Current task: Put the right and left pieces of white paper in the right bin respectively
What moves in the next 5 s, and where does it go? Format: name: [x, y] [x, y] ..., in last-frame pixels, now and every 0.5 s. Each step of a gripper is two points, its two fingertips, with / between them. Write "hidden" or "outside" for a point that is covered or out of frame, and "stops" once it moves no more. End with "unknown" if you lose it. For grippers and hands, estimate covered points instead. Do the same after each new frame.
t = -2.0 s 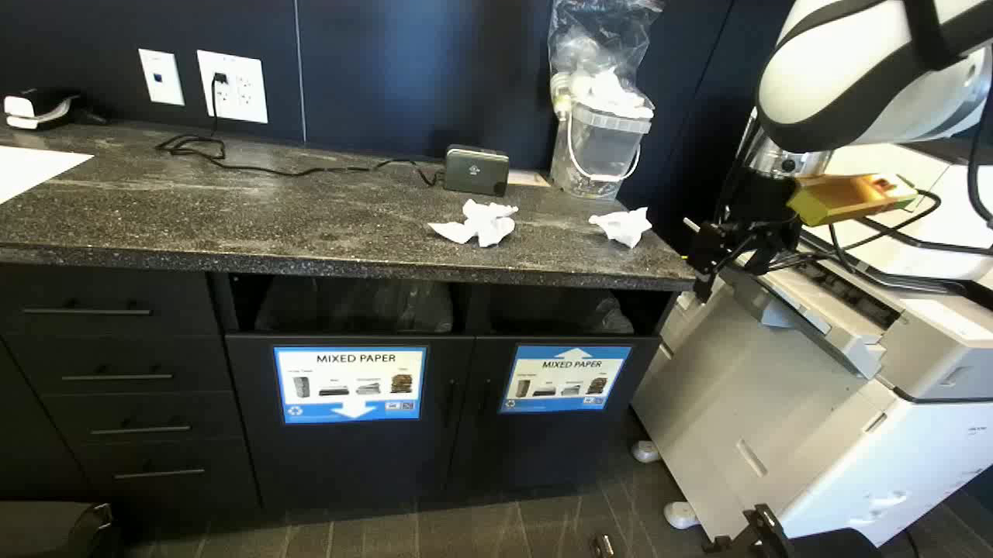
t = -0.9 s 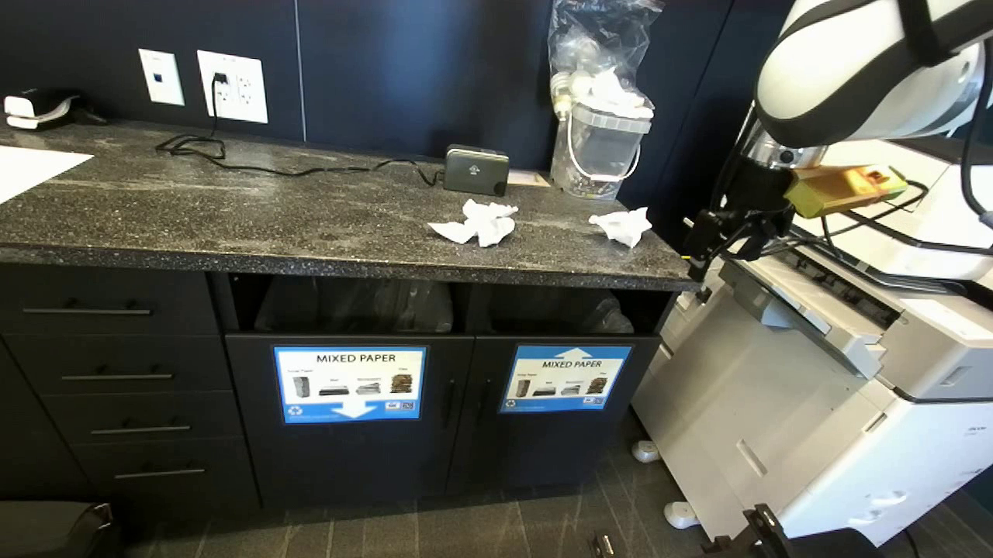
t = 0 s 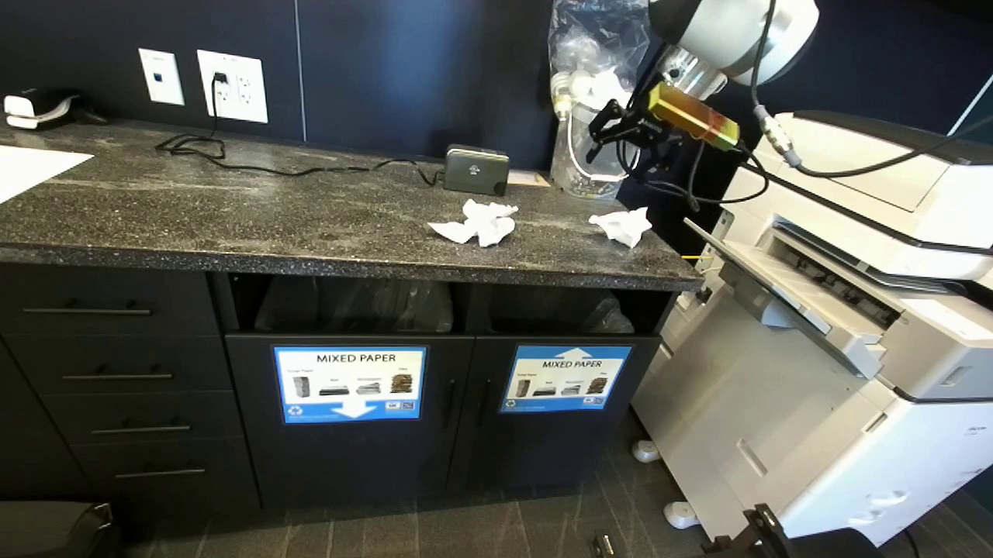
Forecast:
gripper: [632, 180]/[591, 162] [598, 164]/[559, 141] [559, 142]/[524, 121] [601, 166]/[574, 151] [686, 227]/[657, 211] [689, 216]/[656, 199] [648, 206]/[617, 185] [635, 220]/[603, 199] [636, 217]/[602, 198] [635, 229]/[601, 213] [638, 234]/[604, 220]

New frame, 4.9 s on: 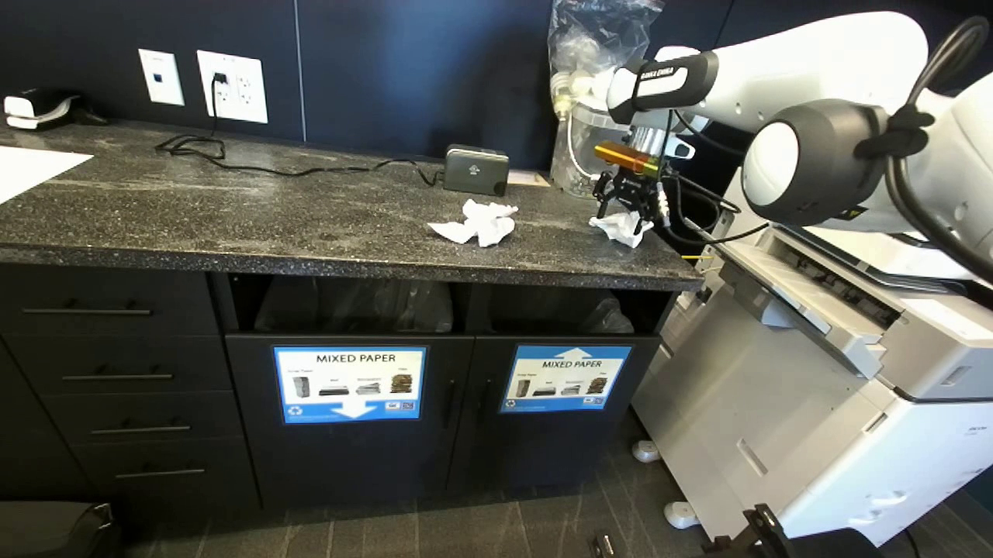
crumpled white paper: [622, 226] [621, 230] [620, 233] [616, 234] [603, 229] [589, 224] [583, 229] [580, 244] [578, 275] [581, 327] [596, 388]
gripper: [638, 233]/[604, 219] [635, 238]/[605, 226] [625, 242]/[614, 237] [623, 241]/[620, 240] [609, 236]/[605, 235] [592, 240]/[589, 239] [588, 248]/[584, 247] [587, 263]/[584, 262] [585, 280]/[582, 280] [579, 338]/[576, 338] [604, 411]/[600, 414]

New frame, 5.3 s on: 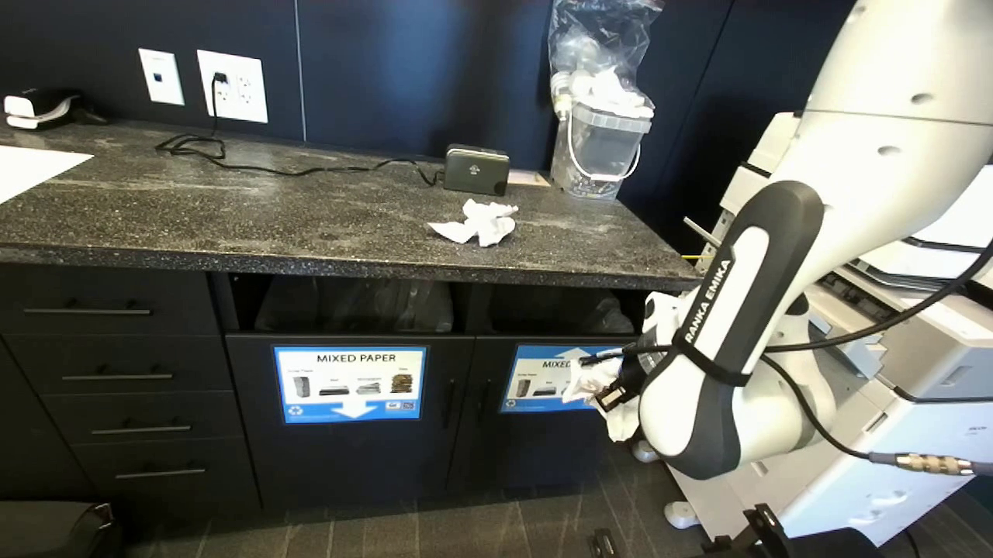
crumpled white paper: [604, 394] [609, 402] [622, 380] [613, 347] [600, 330] [588, 327] [577, 320] [571, 317] [566, 311] [560, 305] [555, 302]
gripper: [603, 401]/[600, 403] [606, 404]/[603, 407] [621, 374]/[618, 377] [610, 353]/[607, 356] [591, 329]/[588, 330] [586, 331]/[582, 331] [572, 323]/[568, 324] [568, 319]/[565, 319] [566, 305]/[563, 304] [564, 291]/[561, 290] [561, 291]/[558, 291]

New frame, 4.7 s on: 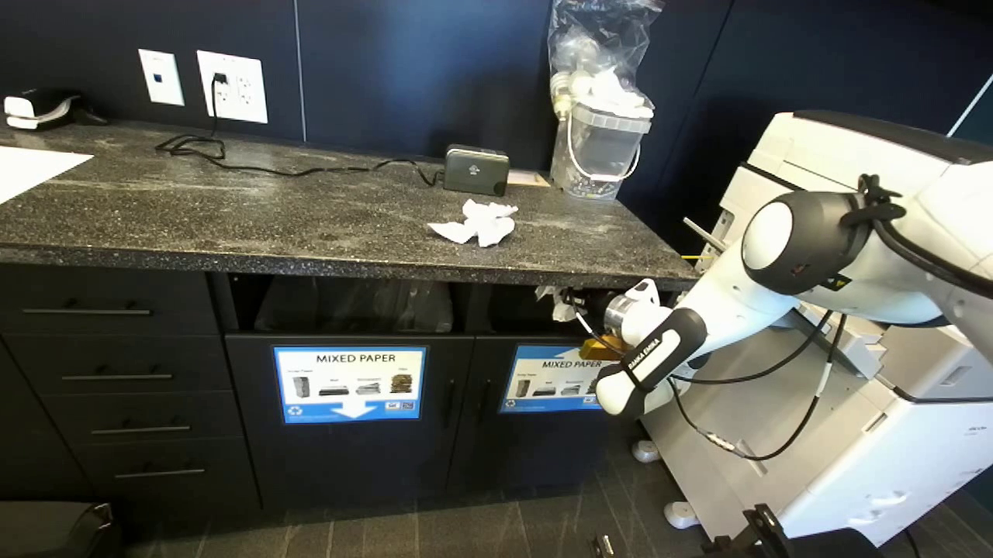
gripper: [562, 291]/[559, 290] [562, 294]/[553, 293] [572, 304]/[548, 301] [584, 322]/[554, 321] [602, 319]/[568, 324] [605, 303]/[570, 317] [610, 297]/[575, 315] [617, 306]/[584, 328] [601, 242]/[573, 268] [549, 157]/[524, 182] [544, 120]/[523, 140]

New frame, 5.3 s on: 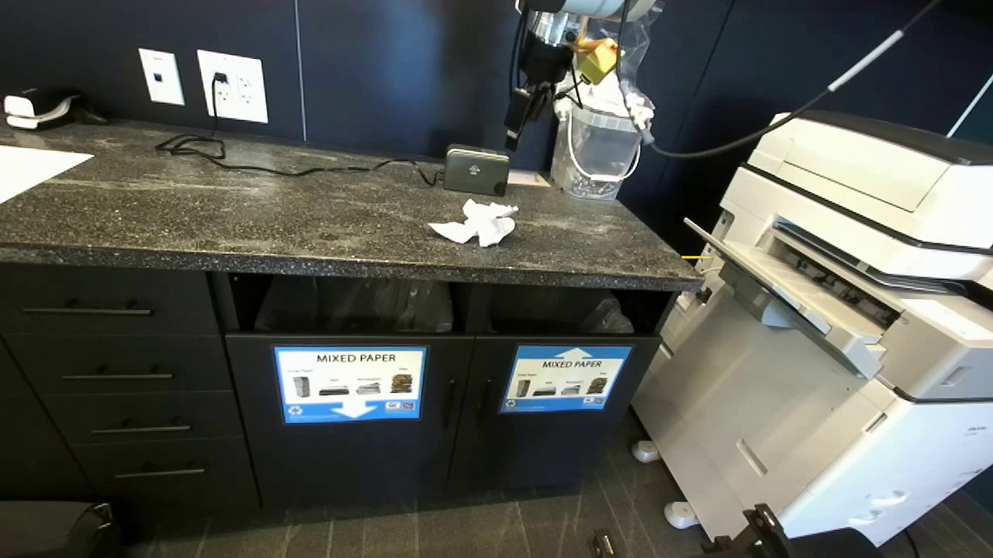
gripper: [531, 130]/[513, 148] [507, 143]/[490, 159] [495, 174]/[479, 187] [490, 187]/[474, 200] [492, 197]/[476, 211] [494, 207]/[477, 221] [493, 214]/[480, 225] [489, 219]/[484, 223] stops

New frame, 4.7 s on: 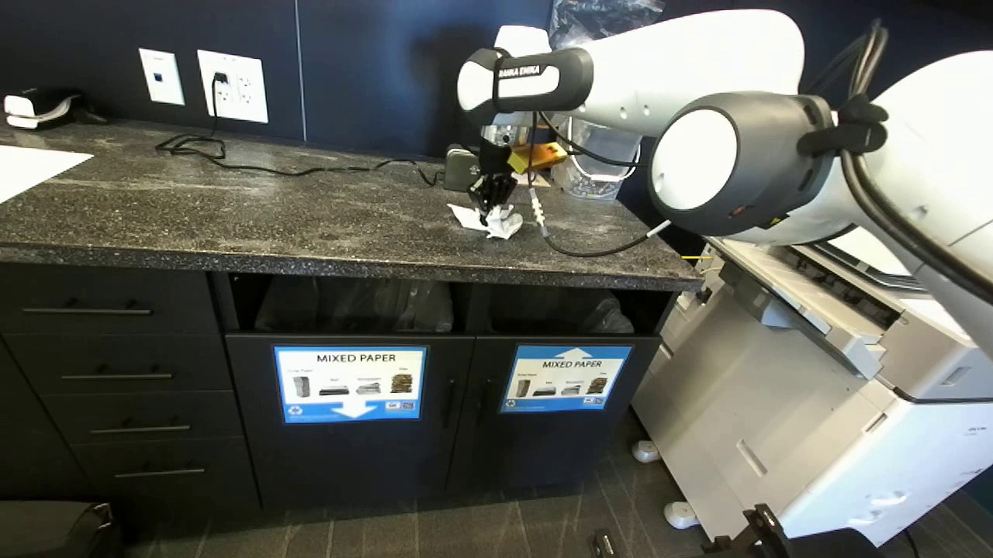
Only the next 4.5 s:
crumpled white paper: [489, 219] [486, 216] [489, 219] [510, 238] [530, 272] [554, 344] [585, 383] [587, 374] [575, 355] [574, 342]
gripper: [490, 222]/[487, 224] [486, 220]/[483, 221] [488, 223]/[485, 224] [508, 240]/[505, 242] [529, 262]/[525, 263] [547, 345]/[543, 346] [584, 402]/[580, 404] [585, 377]/[582, 379] [571, 354]/[567, 356] [565, 346]/[562, 348]

